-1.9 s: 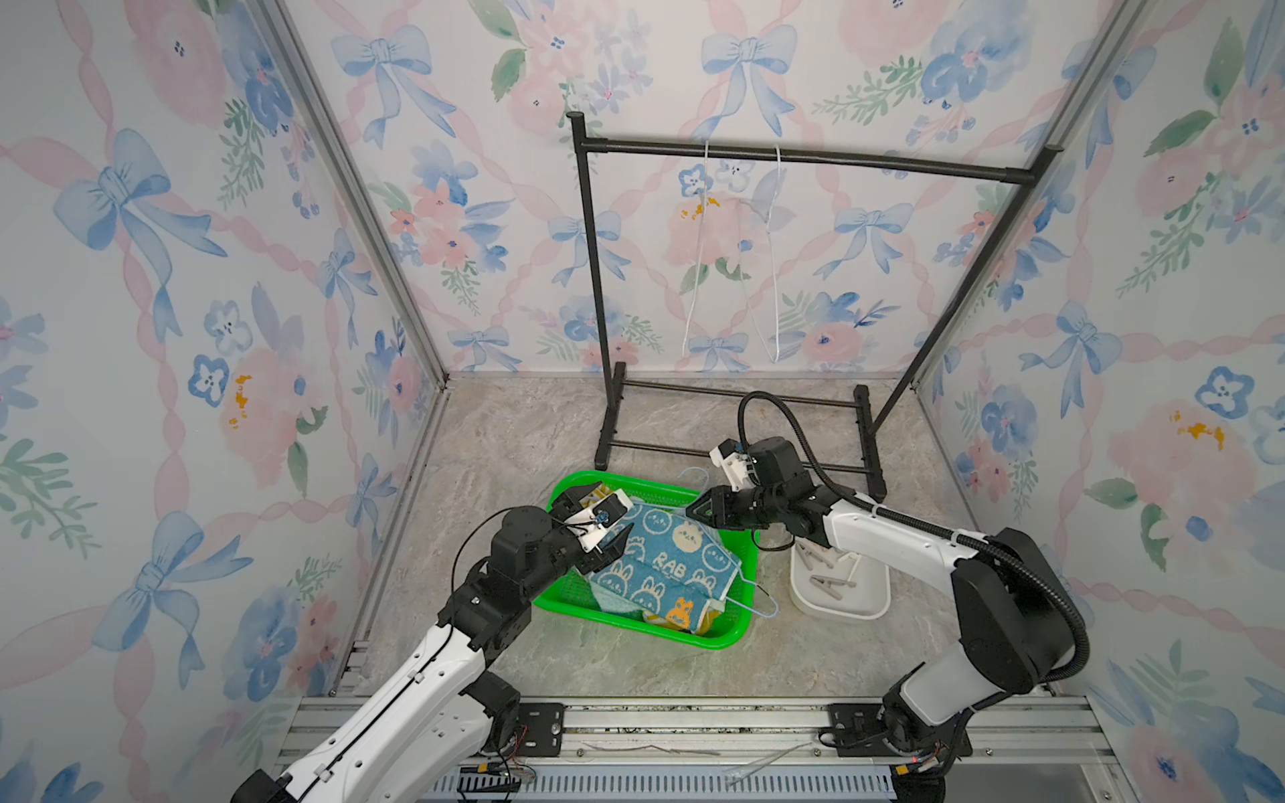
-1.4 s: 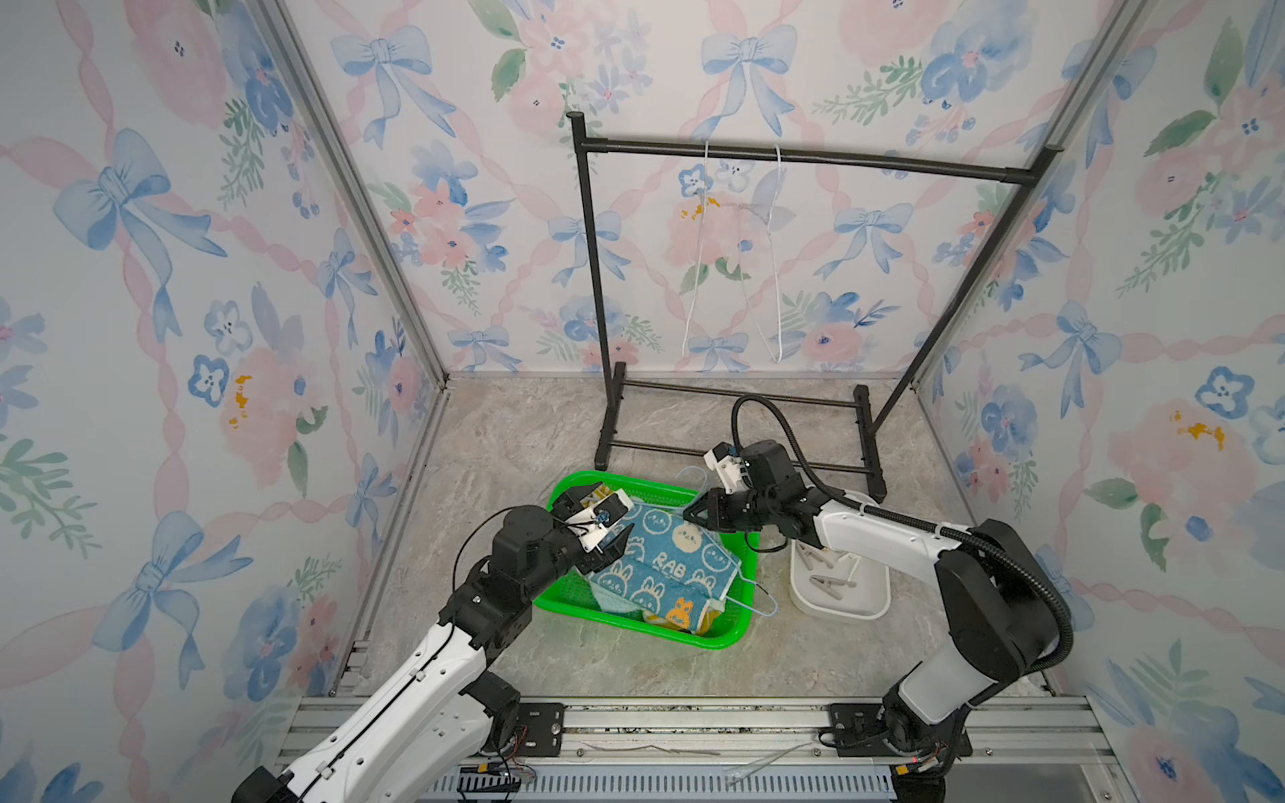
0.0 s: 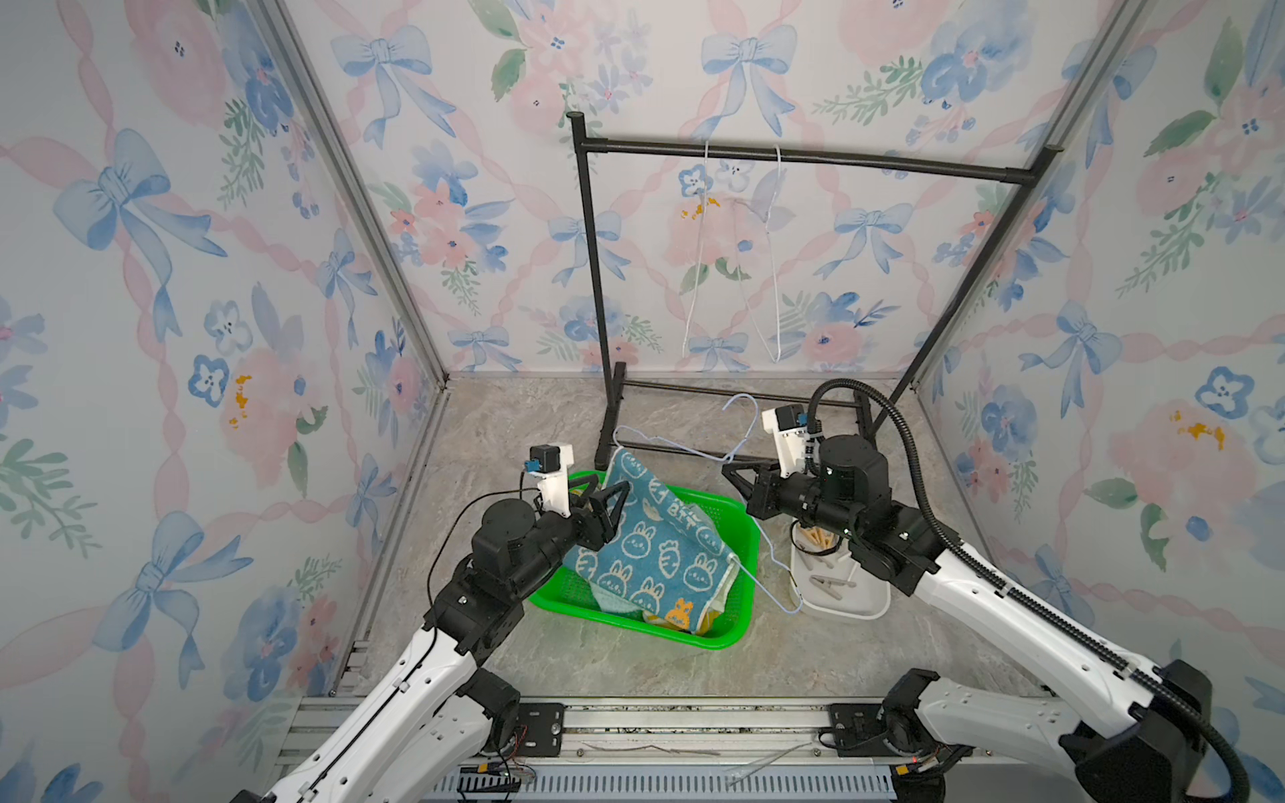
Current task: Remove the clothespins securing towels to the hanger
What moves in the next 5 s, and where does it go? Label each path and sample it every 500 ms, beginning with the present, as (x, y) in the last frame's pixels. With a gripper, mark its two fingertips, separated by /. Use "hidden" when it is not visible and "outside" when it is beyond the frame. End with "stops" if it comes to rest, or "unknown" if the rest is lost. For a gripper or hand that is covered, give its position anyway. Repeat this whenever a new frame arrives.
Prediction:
blue bunny-print towel: (653, 544) (653, 544) (654, 544) (655, 543) (657, 538) (659, 534) (659, 516) (652, 463) (658, 475) (663, 503) (668, 530)
light blue wire hanger: (723, 500) (723, 500) (723, 500) (722, 501) (720, 505) (718, 510) (717, 514) (729, 514) (775, 506) (796, 507) (817, 509)
robot's left gripper: (598, 478)/(627, 484) (635, 507)/(649, 498) (666, 506)/(678, 496) (673, 506)/(681, 499) (677, 502)/(678, 502) (667, 499)/(668, 498) (658, 442)/(659, 441) (638, 379)/(640, 379) (662, 401)/(663, 402) (705, 457)/(706, 458) (641, 495)/(642, 496)
robot's right gripper: (724, 469)/(725, 469) (729, 467)/(730, 466) (728, 468)/(729, 467) (725, 469)/(727, 469) (725, 469)/(726, 469) (731, 473)/(732, 473) (730, 478)/(731, 478) (738, 484)/(739, 484) (797, 481)/(799, 481) (841, 484)/(843, 484) (840, 488)/(842, 488)

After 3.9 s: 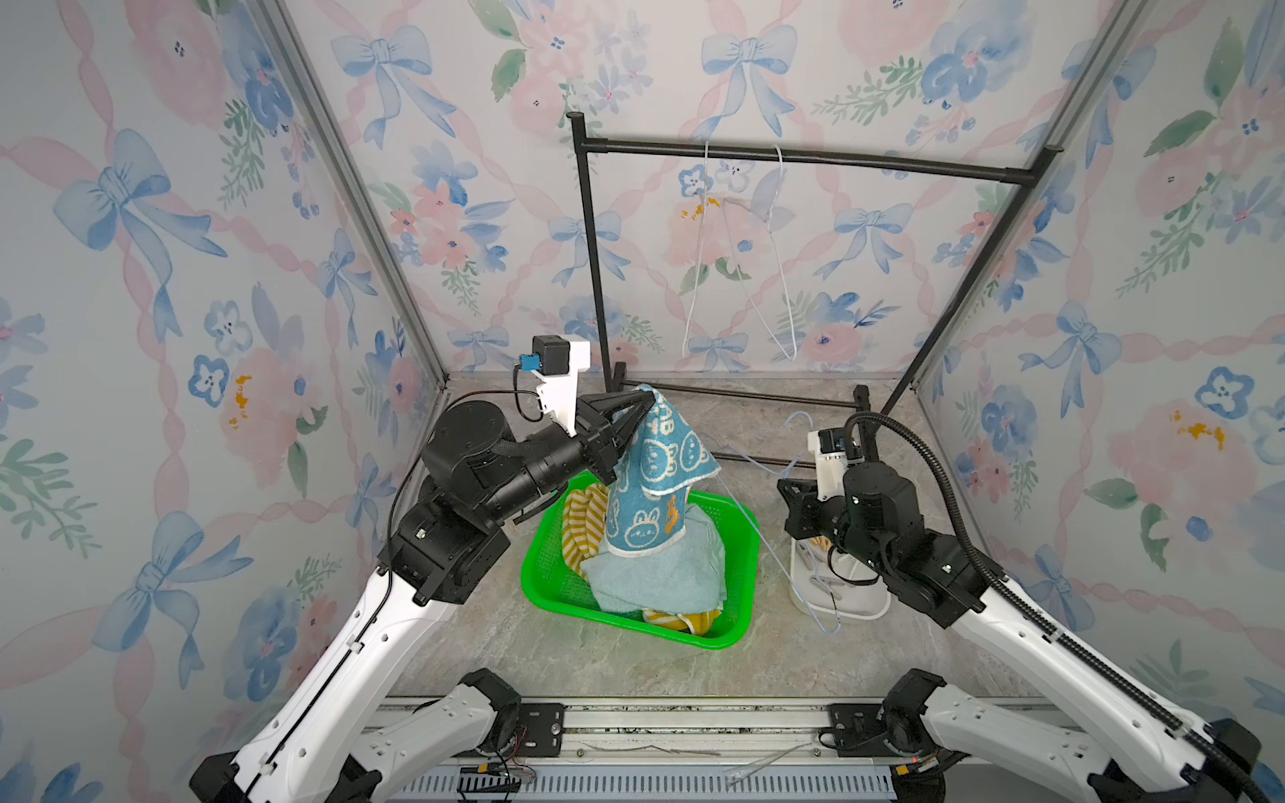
blue bunny-print towel: (657, 470) (662, 497) (667, 525) (673, 552) stops
light blue wire hanger: (771, 506) (792, 507) (812, 509) (833, 510) (809, 506) (783, 502) (744, 503) (710, 512) (693, 519) stops
robot's left gripper: (650, 395)/(652, 396) (706, 446)/(708, 447) (658, 498)/(659, 498) (600, 528)/(602, 528) (586, 527)/(603, 526) (567, 459)/(600, 467) (625, 450)/(641, 482) (670, 473)/(672, 506) (672, 475)/(673, 487) stops
robot's right gripper: (781, 482)/(783, 482) (839, 484)/(841, 484) (840, 488)/(842, 488) (836, 489)/(838, 489) (822, 491)/(824, 491) (805, 480)/(807, 480) (754, 481)/(755, 480) (710, 486)/(712, 485) (689, 494)/(690, 493) (685, 493)/(687, 490) (718, 519)/(735, 499)

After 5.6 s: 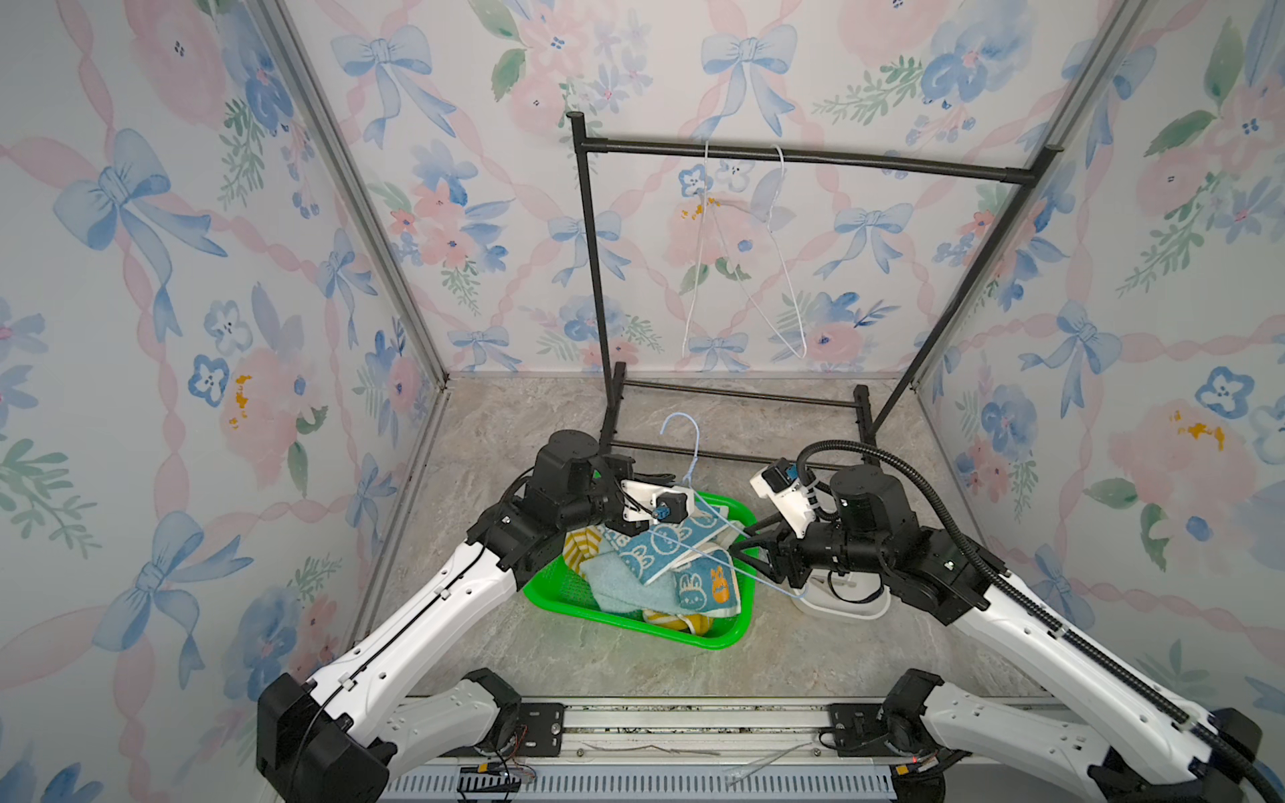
light blue wire hanger: (691, 514) (697, 516) (755, 492) (832, 477) (858, 393) (856, 295) (857, 240) (854, 247) (851, 253) stops
robot's left gripper: (671, 479)/(672, 481) (673, 476)/(674, 486) (658, 442)/(668, 481) (619, 462)/(636, 496) (604, 483)/(623, 516) (604, 483)/(623, 515) (605, 484)/(623, 516) (605, 485)/(624, 517) (603, 484)/(622, 517) (594, 478)/(616, 509) (591, 475)/(615, 506)
robot's right gripper: (732, 549)/(745, 533) (737, 546)/(738, 545) (787, 538)/(789, 537) (853, 524)/(854, 524) (870, 442)/(872, 442) (871, 344)/(873, 344) (866, 293)/(868, 293) (859, 296)/(865, 297) (876, 301)/(897, 302) (897, 376)/(933, 374) (866, 449)/(910, 452)

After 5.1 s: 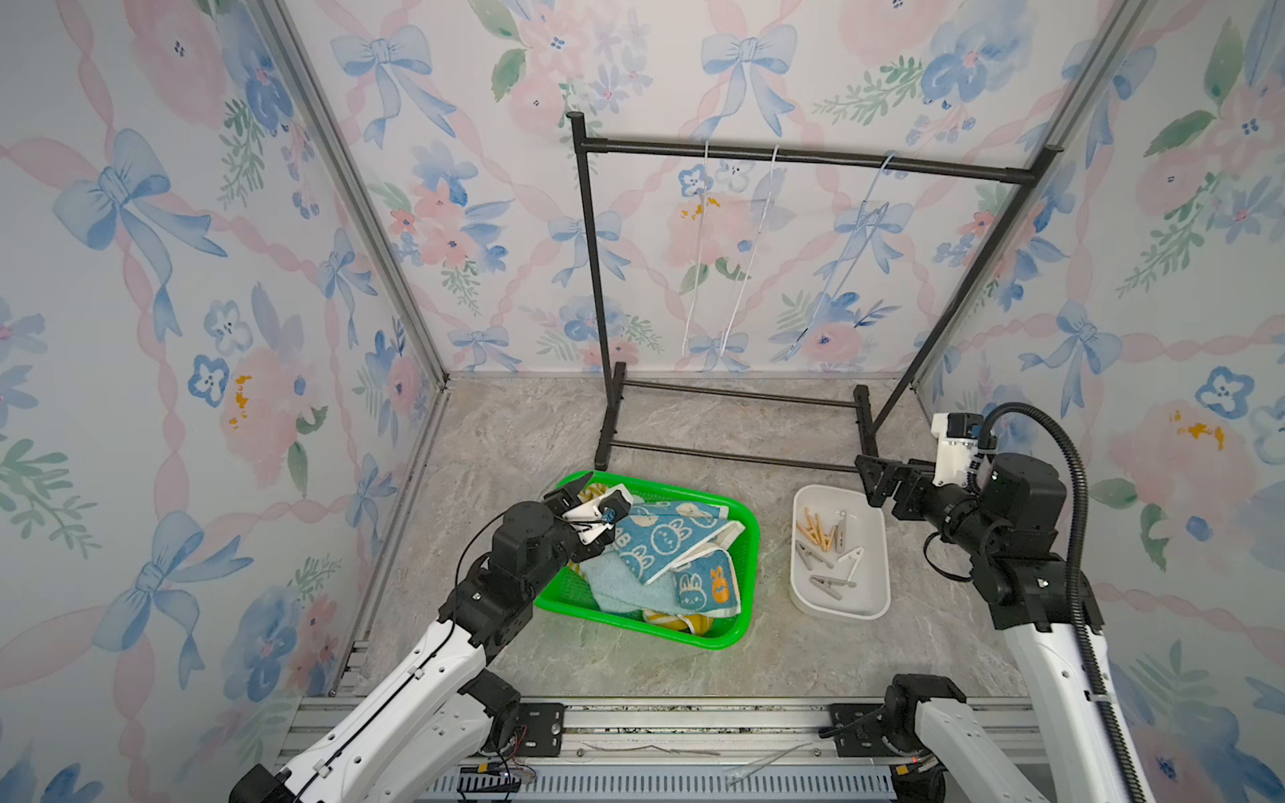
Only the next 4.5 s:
robot's left gripper: (591, 475)/(615, 506) (571, 466)/(601, 494) (545, 458)/(581, 482) (543, 459)/(579, 482) (541, 459)/(577, 482) (538, 459)/(575, 482) (537, 457)/(586, 483) (522, 478)/(573, 491) (509, 482)/(560, 490) (511, 471)/(561, 479)
robot's right gripper: (860, 458)/(909, 462) (849, 490)/(899, 496) (838, 497)/(890, 500) (828, 492)/(879, 492) (823, 495)/(872, 495) (830, 476)/(878, 477) stops

